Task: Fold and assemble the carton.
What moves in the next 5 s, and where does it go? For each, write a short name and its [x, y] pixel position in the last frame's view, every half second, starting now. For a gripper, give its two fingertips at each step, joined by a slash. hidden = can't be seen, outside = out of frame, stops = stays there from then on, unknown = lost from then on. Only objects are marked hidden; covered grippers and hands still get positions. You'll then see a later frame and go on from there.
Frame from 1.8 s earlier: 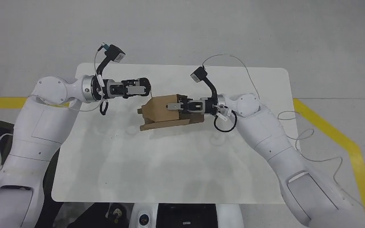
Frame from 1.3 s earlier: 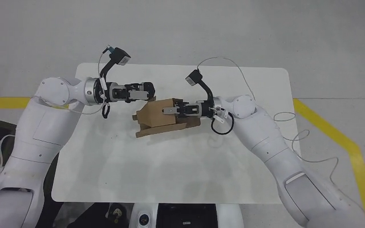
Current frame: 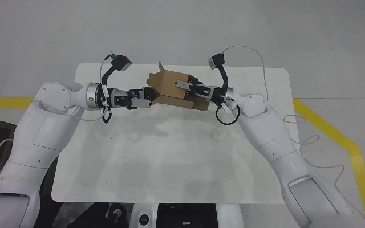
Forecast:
brown cardboard carton: [175, 88] [172, 83] [172, 82] [177, 83] [182, 90] [183, 90] [184, 90] [181, 92] [180, 94] [176, 97] [175, 95]
robot's left gripper: [155, 96]/[150, 104] [161, 104]/[158, 113] [164, 102]/[161, 112] [155, 94]/[151, 102] [139, 83]/[137, 88] [140, 83]/[138, 88] [141, 95]/[148, 96] [146, 97]/[155, 99] [150, 98]/[158, 101] [151, 96]/[158, 100] [151, 94]/[158, 97]
robot's right gripper: [175, 83]/[175, 83] [173, 78]/[173, 78] [171, 79]/[171, 79] [179, 75]/[179, 75] [183, 85]/[183, 85] [183, 85]/[183, 85] [187, 83]/[187, 83] [184, 85]/[183, 85] [182, 86]/[181, 86] [177, 91]/[177, 91] [173, 97]/[173, 97]

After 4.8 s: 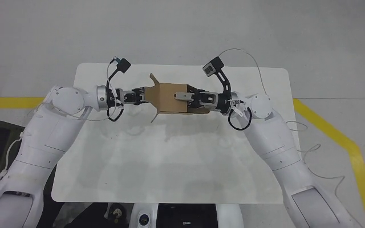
brown cardboard carton: [173, 99] [178, 90] [183, 81] [181, 82] [174, 90] [172, 93] [172, 93] [172, 100] stops
robot's left gripper: [150, 95]/[158, 97] [151, 94]/[158, 96] [150, 95]/[157, 99] [149, 89]/[156, 92] [150, 87]/[158, 90] [154, 93]/[161, 97] [154, 94]/[161, 99] [144, 85]/[148, 81] [142, 83]/[149, 79] [145, 87]/[151, 85] [150, 90]/[156, 91]
robot's right gripper: [174, 96]/[174, 96] [175, 94]/[175, 95] [189, 71]/[189, 71] [183, 76]/[183, 76] [175, 86]/[175, 86] [173, 88]/[173, 88] [173, 87]/[173, 87] [174, 92]/[174, 92] [167, 103]/[167, 103] [174, 91]/[174, 91] [174, 89]/[174, 89]

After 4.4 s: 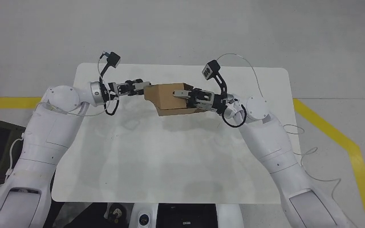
brown cardboard carton: [172, 99] [171, 98] [171, 97] [173, 96] [175, 95] [178, 94] [178, 94] [175, 94] [174, 95] [173, 96] [172, 96]
robot's left gripper: [145, 86]/[150, 84] [149, 89]/[155, 90] [152, 90]/[158, 92] [152, 90]/[159, 92] [151, 90]/[158, 91] [144, 83]/[149, 84] [145, 85]/[154, 87] [142, 89]/[152, 91] [146, 92]/[156, 94] [149, 94]/[158, 96] [152, 95]/[161, 98]
robot's right gripper: [173, 93]/[173, 93] [175, 89]/[175, 89] [171, 92]/[171, 92] [170, 93]/[170, 93] [174, 91]/[174, 91] [182, 88]/[182, 88] [177, 90]/[177, 90] [175, 89]/[175, 89] [173, 89]/[173, 89] [172, 89]/[172, 89] [170, 90]/[170, 90]

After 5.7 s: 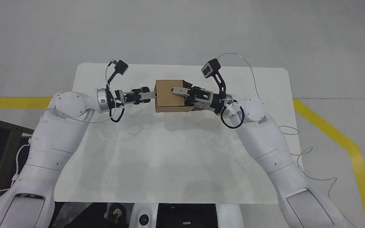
brown cardboard carton: [172, 96] [171, 96] [171, 95] [175, 96] [182, 108] [184, 113] [184, 115] stops
robot's left gripper: [151, 94]/[156, 95] [155, 95]/[157, 95] [159, 97]/[161, 97] [149, 91]/[153, 92] [140, 78]/[148, 95] [144, 83]/[156, 114] [155, 87]/[166, 123] [168, 95]/[172, 131] [173, 96]/[176, 130] [174, 96]/[178, 130] [175, 98]/[179, 132]
robot's right gripper: [171, 90]/[171, 90] [171, 89]/[171, 90] [170, 90]/[170, 90] [175, 88]/[175, 88] [181, 101]/[181, 101] [178, 105]/[181, 110] [183, 98]/[187, 113] [191, 103]/[194, 117] [192, 115]/[195, 129] [195, 113]/[195, 126] [195, 105]/[191, 119]

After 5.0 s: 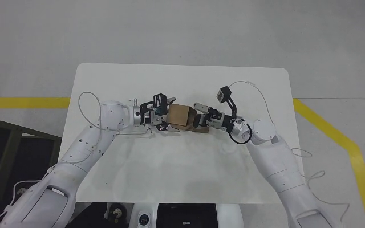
robot's right gripper: [195, 105]/[191, 119] [194, 100]/[187, 116] [193, 102]/[185, 118] [195, 106]/[193, 120] [198, 107]/[198, 121] [200, 104]/[199, 115] [194, 106]/[194, 115] [188, 111]/[188, 120] [185, 105]/[184, 116] [182, 104]/[181, 118] [180, 104]/[178, 119]

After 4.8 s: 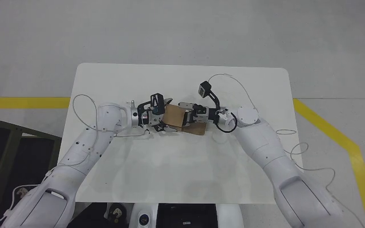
robot's right gripper: [180, 104]/[179, 118] [180, 104]/[178, 119] [186, 105]/[187, 119] [203, 115]/[206, 128] [201, 121]/[204, 131] [200, 115]/[201, 127] [203, 110]/[198, 123] [203, 107]/[194, 121] [196, 108]/[190, 122] [188, 107]/[183, 120] [187, 108]/[183, 119]

